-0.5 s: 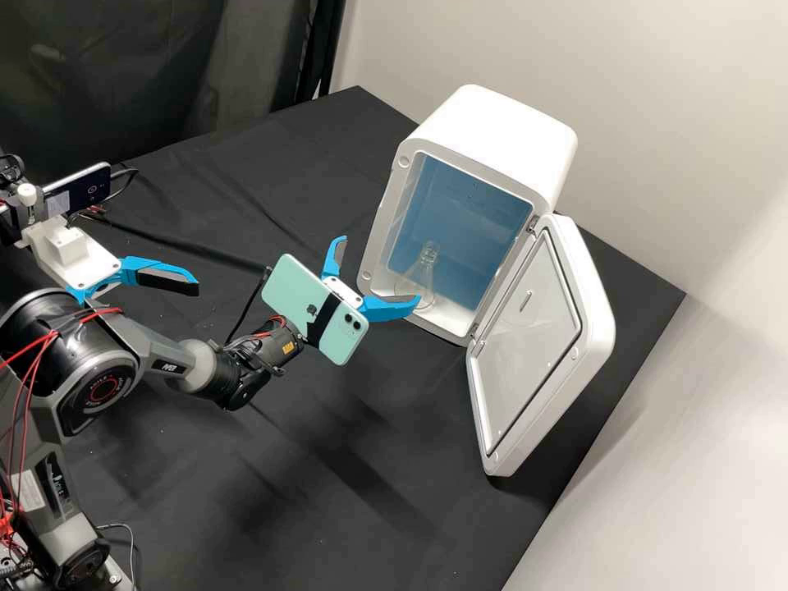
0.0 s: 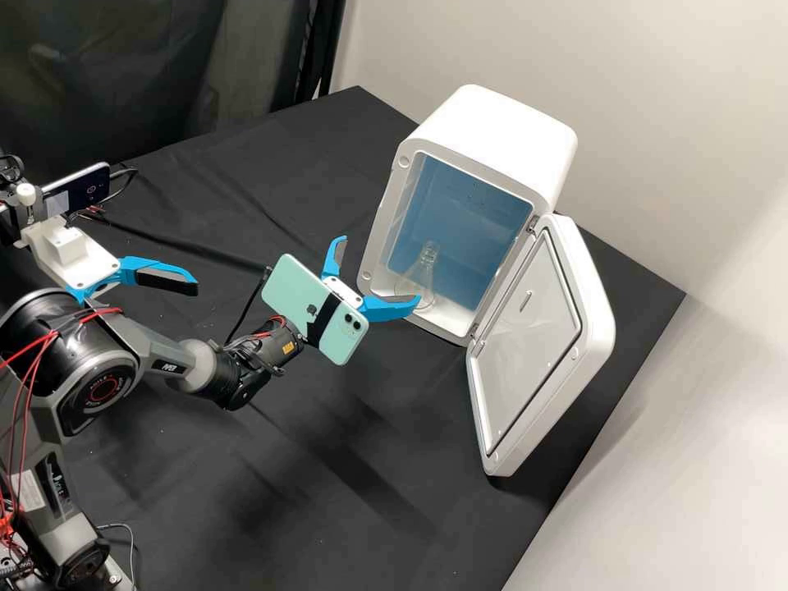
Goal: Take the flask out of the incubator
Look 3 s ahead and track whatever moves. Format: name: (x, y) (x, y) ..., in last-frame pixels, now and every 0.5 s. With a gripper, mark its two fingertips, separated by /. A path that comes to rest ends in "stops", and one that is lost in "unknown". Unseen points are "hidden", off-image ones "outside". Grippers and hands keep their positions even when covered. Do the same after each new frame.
left gripper: (197, 289)/(105, 341) (213, 290)/(126, 342) (229, 290)/(148, 343) (246, 278)/(176, 332) (263, 250)/(210, 306) (273, 237)/(230, 294) (273, 236)/(234, 293)

